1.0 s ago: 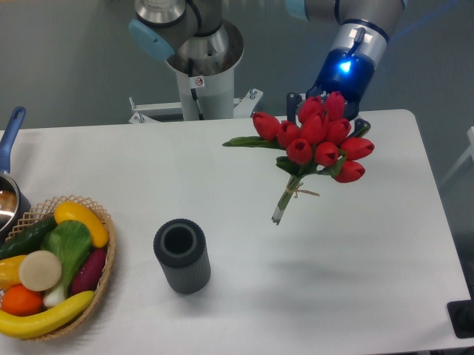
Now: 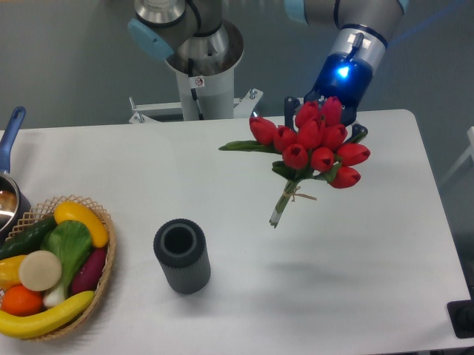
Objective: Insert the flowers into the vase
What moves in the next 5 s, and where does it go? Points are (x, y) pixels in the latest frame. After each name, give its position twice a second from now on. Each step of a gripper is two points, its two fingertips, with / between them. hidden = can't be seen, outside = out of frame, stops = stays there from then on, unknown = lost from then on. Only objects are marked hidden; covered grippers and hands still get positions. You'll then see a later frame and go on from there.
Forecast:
red tulip bouquet: (307, 151) (288, 154) (267, 146) (230, 144) (195, 162) (193, 185) (189, 212) (179, 225) (170, 238) (158, 242) (158, 240)
gripper: (310, 174)/(290, 164) (295, 182)/(274, 171) (276, 172)/(255, 160) (241, 174)/(221, 160) (209, 189)/(190, 174) (205, 204)/(188, 189) (200, 222)/(184, 207) (191, 236)/(177, 221) (188, 245)/(174, 231) (196, 249)/(167, 217) (217, 243)/(184, 210)

